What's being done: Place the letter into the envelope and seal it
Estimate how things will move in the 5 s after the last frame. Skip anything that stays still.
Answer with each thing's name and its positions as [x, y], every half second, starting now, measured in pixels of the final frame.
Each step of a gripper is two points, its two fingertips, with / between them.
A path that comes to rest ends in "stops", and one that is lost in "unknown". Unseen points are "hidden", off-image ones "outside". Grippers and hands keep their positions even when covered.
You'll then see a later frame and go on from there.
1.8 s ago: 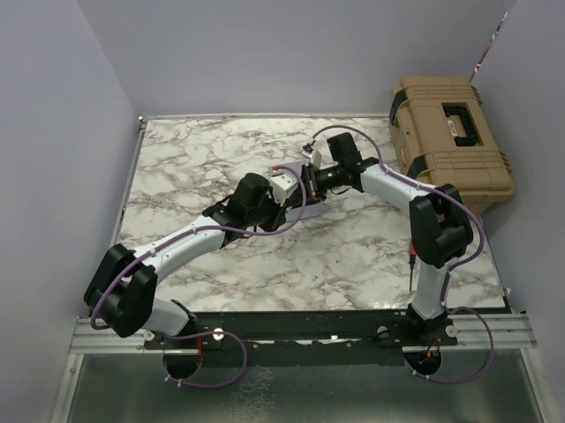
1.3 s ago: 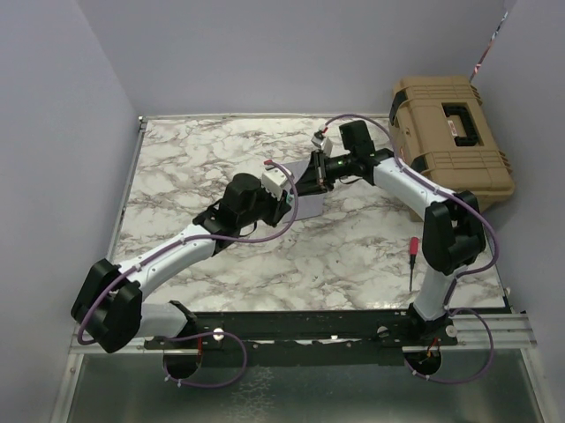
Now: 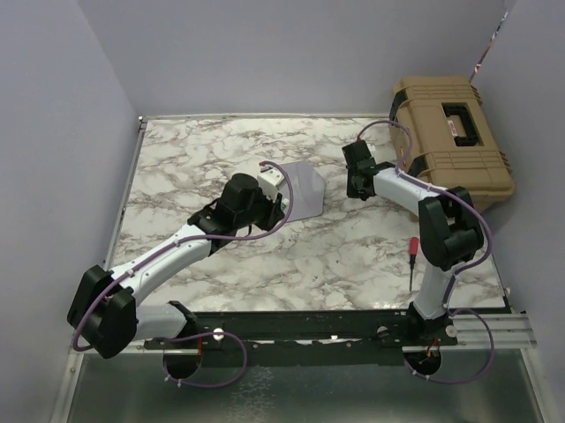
green and white glue stick: [284, 205] [284, 205] hidden [302, 167] [305, 160] [305, 155] [304, 157] [302, 156] [298, 153] [293, 134] [289, 118]
robot's left gripper: [282, 213]/[285, 215] [283, 212]/[285, 214] [286, 203]/[288, 205] [302, 175]/[305, 176] [309, 160]/[312, 161] [311, 156]/[313, 157] [296, 145]/[308, 149] [304, 150]/[307, 152] [307, 152]/[308, 153] [296, 127]/[297, 127] [294, 113]/[295, 112]
robot's right gripper: [355, 195]/[358, 195] [355, 197]/[360, 197] [349, 187]/[364, 188] [309, 142]/[325, 144] [305, 144]/[314, 145] [302, 143]/[305, 143] [300, 145]/[301, 145] [297, 145]/[297, 144] [295, 142]/[300, 140] [304, 134]/[318, 128] [292, 134]/[297, 131]

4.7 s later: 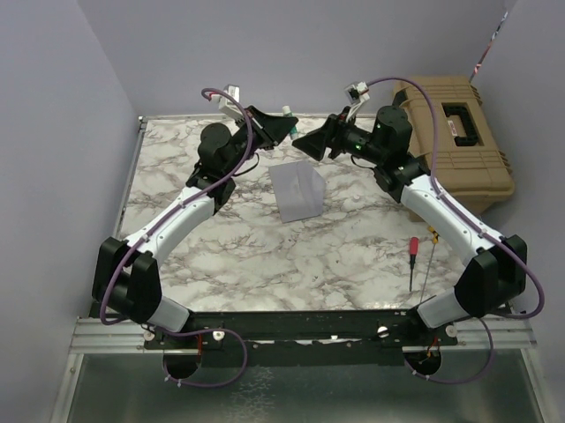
green and white glue stick: [290, 123] [288, 115] [288, 109] [281, 111] [277, 111] [275, 113] [275, 113] [275, 112] [281, 115] stops
robot's left gripper: [295, 118]/[295, 118] [293, 111]/[293, 110] [291, 105]/[292, 105] [284, 105]/[285, 105] [280, 106]/[280, 106] [278, 106]/[279, 106] [277, 108]/[278, 107] [276, 105]/[277, 105] [284, 110]/[285, 110] stops
robot's right gripper: [295, 140]/[307, 134] [292, 131]/[293, 131] [297, 125]/[297, 126] [310, 113]/[306, 120] [287, 128]/[298, 117] [279, 130]/[296, 112] [279, 125]/[286, 117] [280, 120]/[282, 117] [293, 123]/[292, 124] [309, 113]/[308, 116] [283, 138]/[298, 114]

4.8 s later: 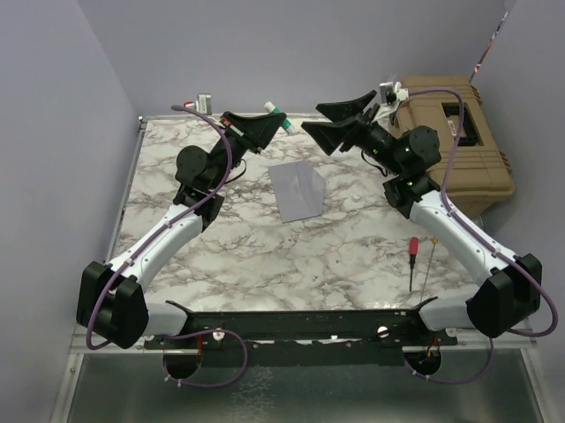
robot's right gripper: [303, 123]/[316, 106] [281, 134]/[296, 113] [285, 125]/[285, 124] [286, 128]/[286, 128] [287, 134]/[287, 134] [285, 136]/[289, 125] [276, 152]/[289, 132] [278, 134]/[285, 125] [277, 128]/[281, 124] [282, 130]/[284, 128] [290, 129]/[303, 117]

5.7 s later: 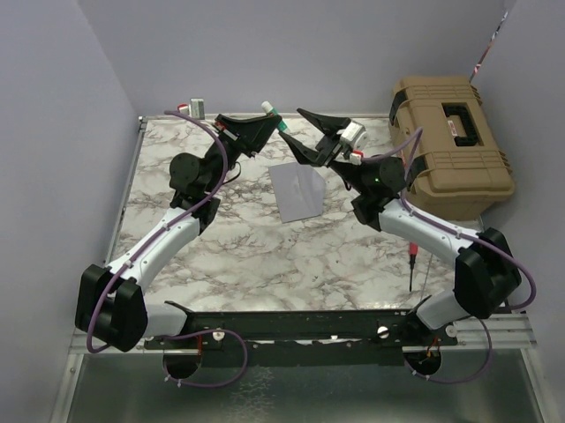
green and white glue stick: [275, 117] [275, 117] [276, 116] [285, 112] [301, 114] [294, 147] [292, 152] [292, 152] [292, 149] [287, 137] [302, 139]
robot's left gripper: [278, 115]/[279, 115] [278, 115]/[279, 115] [279, 114]/[280, 114] [265, 119]/[277, 119] [253, 127]/[274, 137] [276, 140]/[281, 149] [279, 145]/[282, 151] [284, 151]/[285, 152] [285, 149]/[285, 149] [278, 138]/[279, 138] [292, 140]/[293, 141]
robot's right gripper: [280, 131]/[296, 110] [277, 130]/[285, 119] [280, 123]/[283, 119] [291, 117]/[292, 115] [306, 125]/[306, 123] [303, 153]/[303, 151] [302, 155]/[302, 153] [302, 154]/[301, 152] [302, 155]/[300, 149] [303, 134]/[298, 140] [301, 123]/[296, 134]

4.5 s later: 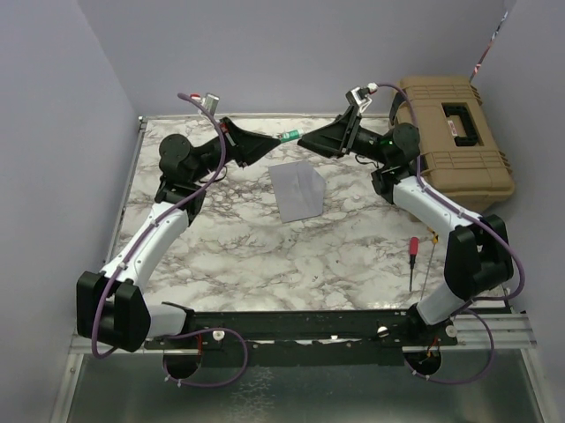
green and white glue stick: [286, 137] [303, 139] [298, 136] [299, 138] [300, 137] hidden hidden hidden hidden hidden hidden
robot's left gripper: [278, 139]/[279, 139] [292, 140]/[292, 141] [290, 135]/[291, 136] [293, 138]/[294, 138] [284, 141]/[298, 148] [267, 162]/[284, 160] [284, 170]/[285, 169] [289, 169]/[289, 169] [287, 173]/[287, 173] stops
robot's right gripper: [303, 136]/[298, 141] [301, 123]/[296, 134] [296, 129]/[293, 139] [294, 133]/[293, 138] [294, 132]/[294, 135] [311, 150]/[315, 150] [300, 182]/[305, 181] [296, 171]/[300, 171] [293, 180]/[298, 179] [291, 178]/[295, 177] [293, 193]/[297, 192]

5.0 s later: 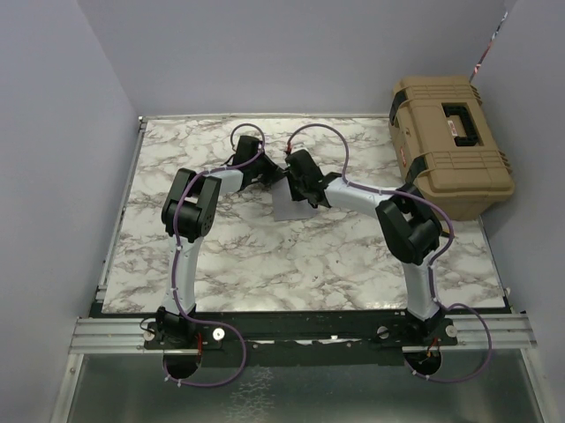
robot's right gripper: [293, 193]/[297, 192] [288, 180]/[293, 179] [289, 188]/[293, 187] [291, 187]/[295, 187] [293, 176]/[297, 175] [294, 191]/[299, 190] [292, 196]/[297, 195] [290, 192]/[295, 191] [288, 189]/[293, 189] [289, 178]/[293, 177] [288, 189]/[292, 188]

